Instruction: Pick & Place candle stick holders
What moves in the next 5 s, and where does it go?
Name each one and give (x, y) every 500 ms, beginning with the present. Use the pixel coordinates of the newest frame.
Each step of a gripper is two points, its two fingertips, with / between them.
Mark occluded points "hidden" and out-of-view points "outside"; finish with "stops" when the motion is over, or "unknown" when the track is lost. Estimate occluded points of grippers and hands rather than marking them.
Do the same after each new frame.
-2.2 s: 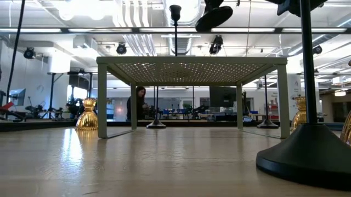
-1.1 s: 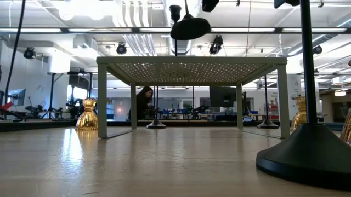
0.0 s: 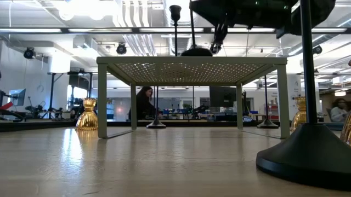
tall black candlestick holder: (194, 23) (192, 30) (191, 30) (191, 30) (191, 30) (192, 30) (193, 30) stops
robot's right gripper: (190, 6)/(190, 6) (188, 14)/(188, 14) (187, 17)/(187, 17) (188, 17)/(188, 17) (188, 17)/(188, 17) (188, 16)/(187, 17) (187, 17)/(187, 22) (188, 15)/(186, 27) (197, 13)/(195, 28) (223, 36)/(220, 47) (222, 52)/(221, 53)

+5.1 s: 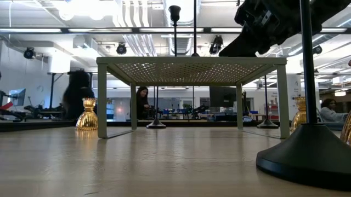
robot's left gripper: outside outside outside outside outside (90, 23)/(87, 13) (15, 40)/(14, 30) outside outside outside outside
robot's right gripper: (219, 56)/(219, 56) (213, 64)/(213, 64) (211, 61)/(211, 61) (213, 61)/(213, 61) (212, 60)/(212, 60) (234, 51)/(234, 51) (239, 45)/(239, 45) (238, 49)/(238, 49) (234, 43)/(234, 43) (233, 42)/(233, 42) (230, 35)/(230, 35)

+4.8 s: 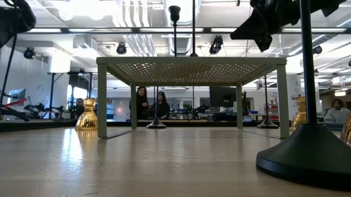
short black candlestick holder: hidden hidden hidden hidden hidden hidden (54, 8) (101, 2) hidden hidden hidden
robot's right gripper: (231, 37)/(231, 37) (230, 35)/(230, 35) (230, 35)/(230, 35) (229, 35)/(229, 35) (229, 33)/(229, 33) (229, 33)/(229, 33) (246, 8)/(246, 8) outside outside outside outside

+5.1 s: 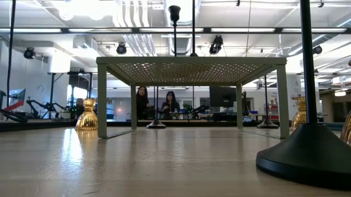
short black candlestick holder: hidden hidden hidden hidden hidden (191, 1) (228, 4) (243, 11) (236, 20) (226, 28) (215, 34)
robot's right gripper: outside outside outside outside outside outside outside outside (239, 8)/(239, 8) (223, 12)/(223, 12) (212, 22)/(212, 22)

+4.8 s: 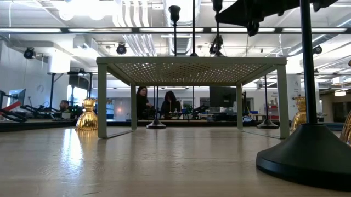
short black candlestick holder: (218, 32) (211, 35) (211, 36) (206, 38) stops
robot's right gripper: (216, 19)/(216, 19) (209, 23)/(209, 23) (210, 24)/(210, 24) (204, 28)/(204, 28) (207, 27)/(207, 27) (207, 28)/(207, 28) (202, 31)/(202, 31) (203, 30)/(203, 30) (203, 28)/(203, 28) (203, 28)/(203, 29) (202, 26)/(203, 31)

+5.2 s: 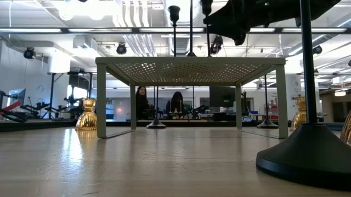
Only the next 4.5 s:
robot's right gripper: (204, 22)/(205, 29) (204, 23)/(205, 31) (204, 28)/(204, 29) (204, 26)/(204, 26) (200, 28)/(200, 29) (198, 27)/(199, 27) (193, 28)/(193, 28) (195, 28)/(195, 28) (194, 27)/(194, 27) (190, 31)/(190, 32)

